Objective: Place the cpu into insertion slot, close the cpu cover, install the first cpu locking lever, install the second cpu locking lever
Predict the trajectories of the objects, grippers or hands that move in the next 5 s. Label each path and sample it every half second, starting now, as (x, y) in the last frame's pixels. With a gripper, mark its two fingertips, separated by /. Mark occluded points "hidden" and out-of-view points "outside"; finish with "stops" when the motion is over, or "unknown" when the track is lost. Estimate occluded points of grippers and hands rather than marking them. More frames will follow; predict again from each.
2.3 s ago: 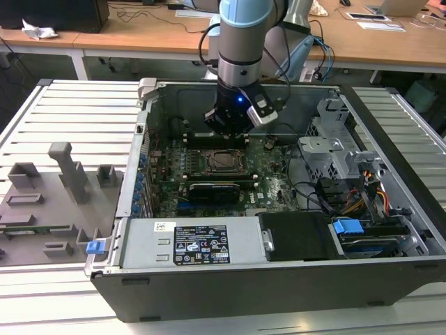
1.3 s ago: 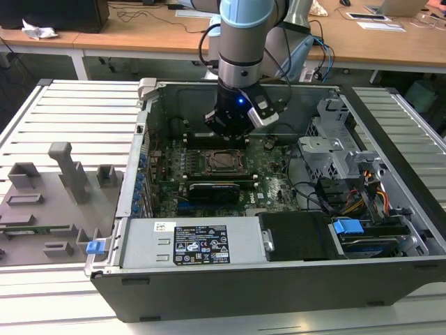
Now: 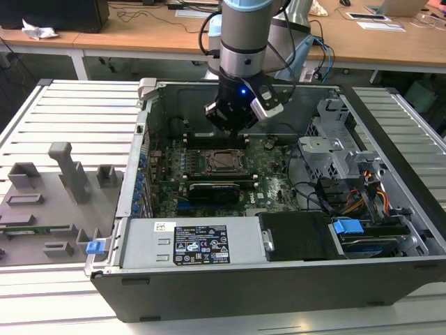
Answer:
gripper: (232, 142)/(232, 142) (233, 148)/(233, 148) (234, 146)/(234, 146) (234, 147)/(234, 147) (235, 151)/(235, 151) (235, 154)/(235, 154) (235, 152)/(234, 152) (235, 155)/(235, 155) (236, 159)/(235, 159) stops

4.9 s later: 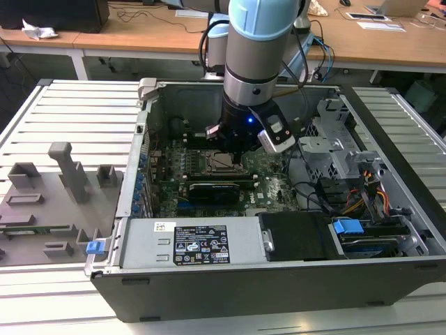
second metal CPU locking lever: (240, 163) (240, 163) (237, 163) (233, 164) (228, 167) (227, 168) (226, 168) (226, 168) (225, 169) (224, 172) (224, 173)
gripper: (236, 162)/(236, 162) (236, 163)/(236, 163) (236, 164)/(236, 164) (230, 166)/(229, 166) (217, 167)/(216, 167) (214, 170)/(214, 170) (214, 170)/(214, 170) (214, 170)/(213, 170) (212, 172)/(212, 172) (211, 174)/(211, 174) (210, 175)/(209, 175)

